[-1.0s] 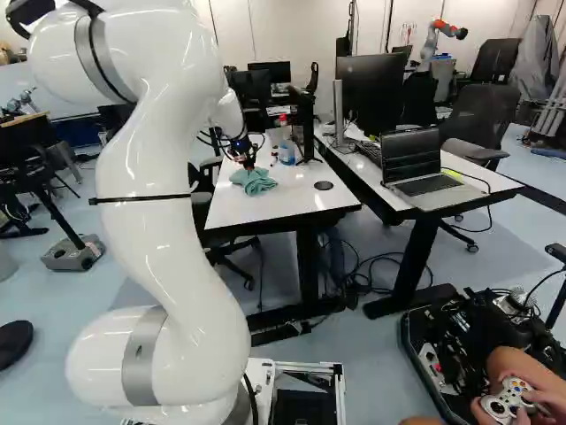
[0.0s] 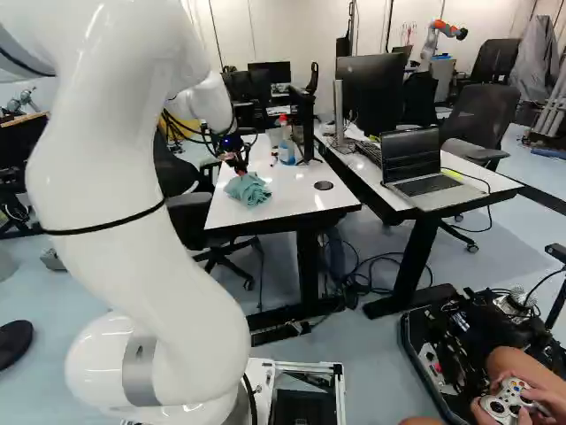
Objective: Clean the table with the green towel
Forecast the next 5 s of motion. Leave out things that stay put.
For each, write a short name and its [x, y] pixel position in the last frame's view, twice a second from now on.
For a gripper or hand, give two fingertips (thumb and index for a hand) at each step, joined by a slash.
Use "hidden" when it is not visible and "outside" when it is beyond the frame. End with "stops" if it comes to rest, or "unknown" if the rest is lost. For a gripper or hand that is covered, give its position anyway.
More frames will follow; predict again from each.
green towel: [249, 189] [250, 194] [251, 197] [251, 196] [254, 193] [261, 190] [274, 187] [286, 185] [298, 183] [311, 181] [322, 181]
robot gripper: [240, 175]/[245, 174] [242, 181]/[247, 180] [243, 184]/[248, 183] [244, 183]/[249, 182] [248, 178]/[253, 177] [256, 173]/[261, 172] [270, 170]/[275, 169] [284, 167]/[289, 166] [297, 165]/[302, 165] [310, 164]/[316, 163] [322, 163]/[327, 162]
hand on the left: [523, 408]/[478, 399] [522, 408]/[477, 399] [517, 406]/[476, 401] [516, 404]/[476, 400] [518, 403]/[476, 400] [518, 402]/[475, 401] [516, 400]/[473, 400] stops
hand on the right: [521, 393]/[498, 379] [521, 393]/[497, 379] [521, 395]/[496, 380] [521, 393]/[494, 381] [519, 392]/[494, 380] [518, 392]/[494, 379] [516, 392]/[492, 380] [515, 391]/[491, 381] [515, 388]/[491, 381] [515, 384]/[491, 381] [516, 382]/[491, 382]

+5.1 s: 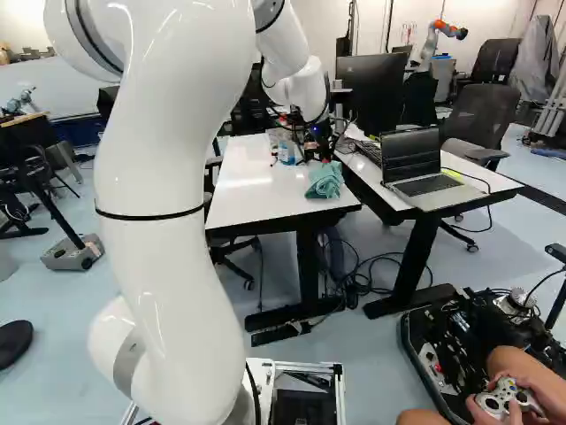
silver game controller: [507, 398] [508, 398] [508, 399] [520, 399] [528, 398] [534, 395] stops
robot gripper: [324, 163]/[329, 162] [319, 163]/[335, 162] [309, 161]/[347, 163] [308, 161]/[347, 163] [305, 161]/[343, 164] [301, 162]/[338, 166] [294, 164]/[328, 169] [287, 168]/[317, 174] [279, 176]/[305, 182] [268, 189]/[294, 192] [261, 202]/[288, 200]
hand on the left: [513, 400]/[471, 396] [503, 397]/[471, 396] [506, 396]/[473, 394] [507, 395]/[479, 390] [511, 392]/[486, 387] [516, 387]/[493, 384] [514, 386]/[492, 384] stops
hand on the right: [516, 382]/[491, 382] [518, 382]/[491, 382] [514, 379]/[491, 382] [528, 380]/[503, 380] [536, 379]/[511, 379] [540, 377]/[516, 377] [539, 379]/[516, 378] stops

